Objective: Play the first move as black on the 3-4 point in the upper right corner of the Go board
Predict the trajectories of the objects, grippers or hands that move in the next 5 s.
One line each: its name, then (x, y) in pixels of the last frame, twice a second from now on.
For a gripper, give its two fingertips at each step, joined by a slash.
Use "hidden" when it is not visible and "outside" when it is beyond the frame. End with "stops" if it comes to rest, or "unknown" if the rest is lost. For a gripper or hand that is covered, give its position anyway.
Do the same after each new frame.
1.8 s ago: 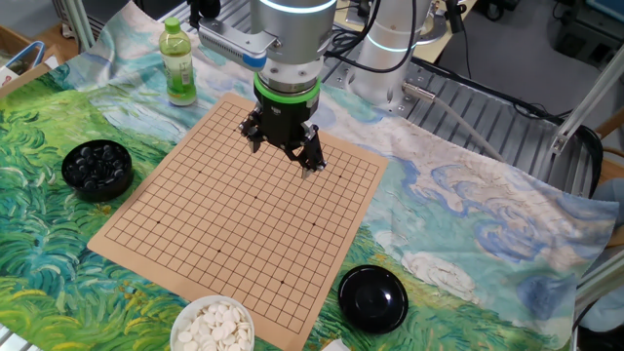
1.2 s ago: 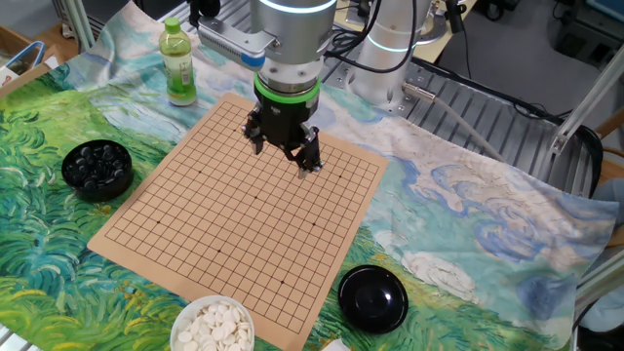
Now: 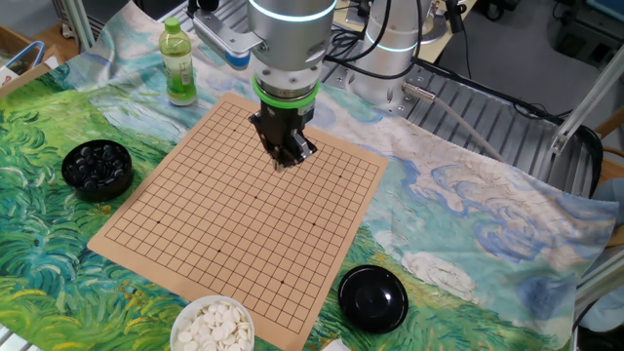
gripper: (281, 170)/(281, 170) (280, 168)/(280, 168) (279, 160)/(279, 160) (283, 153)/(283, 153) (283, 153)/(283, 153) (281, 149)/(281, 149) (262, 143)/(262, 143) (240, 143)/(240, 143) (213, 142)/(213, 142) (181, 140)/(181, 140) (158, 140)/(158, 140)

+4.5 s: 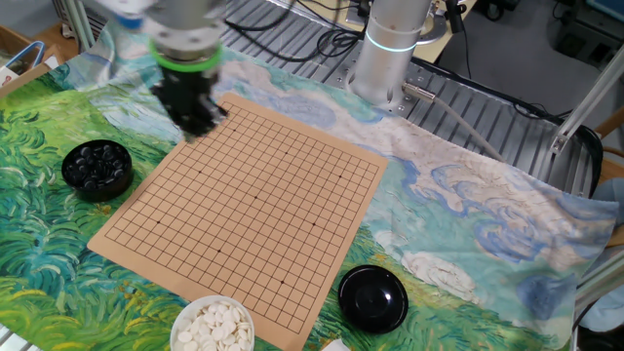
gripper: (190, 142)/(190, 142) (160, 138)/(160, 138) (163, 135)/(163, 135) (160, 139)/(160, 139) (159, 140)/(159, 140) (161, 138)/(161, 138) (160, 138)/(160, 138) (159, 139)/(159, 139) (138, 141)/(138, 141) (94, 143)/(94, 143) (77, 146)/(76, 146)

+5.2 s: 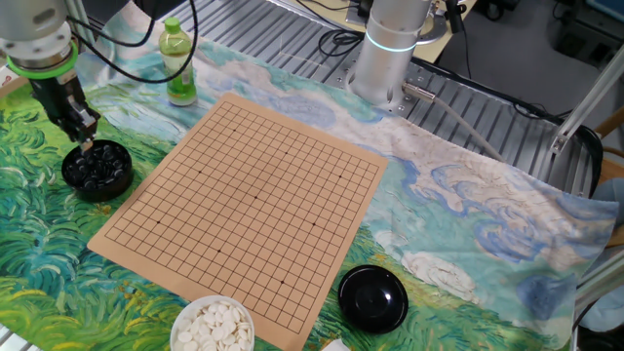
gripper: (85, 147)/(79, 143) (92, 150)/(84, 145) (111, 156)/(104, 151) (118, 160)/(111, 155) (117, 160)/(109, 156) (109, 159)/(101, 155) (109, 160)/(104, 157) (106, 153)/(103, 151) (105, 154)/(102, 152) (109, 157)/(101, 153) (109, 158)/(102, 154)

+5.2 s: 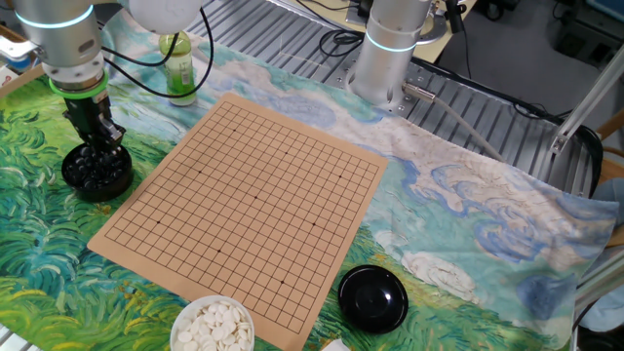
gripper: (110, 160)/(102, 156) (110, 159)/(103, 155) (106, 157)/(106, 157) (117, 163)/(103, 153) (115, 166)/(105, 158) (116, 166)/(109, 161) (117, 168)/(110, 163) (118, 169)/(111, 164) (114, 166)/(114, 166) (115, 166)/(114, 165) (120, 172)/(108, 163)

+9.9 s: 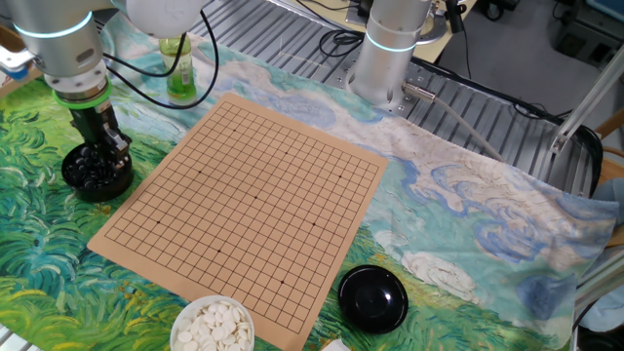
gripper: (119, 170)/(112, 165) (119, 171)/(113, 167) (119, 171)/(113, 167) (113, 163)/(113, 163) (111, 161)/(111, 161) (110, 162)/(102, 158) stops

